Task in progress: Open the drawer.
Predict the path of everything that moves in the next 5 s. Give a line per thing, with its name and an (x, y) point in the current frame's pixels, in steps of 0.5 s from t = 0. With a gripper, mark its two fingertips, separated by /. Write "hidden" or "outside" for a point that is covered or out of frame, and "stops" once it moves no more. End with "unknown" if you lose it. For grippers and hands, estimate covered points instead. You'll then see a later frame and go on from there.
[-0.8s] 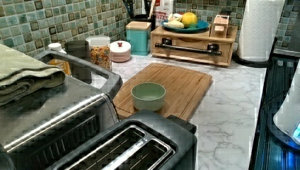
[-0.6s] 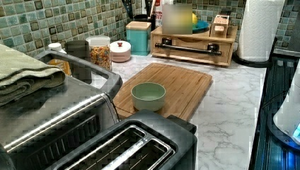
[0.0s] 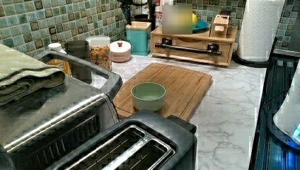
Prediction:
wooden drawer with black handle: (193, 44) (193, 44) (193, 44) (193, 44) (193, 44) (193, 44) (193, 44) (193, 44) (193, 44) (190, 49) (187, 55)
robot gripper: (130, 25)/(150, 19) (151, 33)/(157, 26) (162, 39)/(169, 29) (171, 44)/(178, 33) (175, 49)/(182, 38) (175, 56)/(181, 44) (177, 62)/(184, 49) (180, 65)/(186, 51) (177, 64)/(187, 52) (167, 72)/(180, 60) (160, 79)/(172, 69)

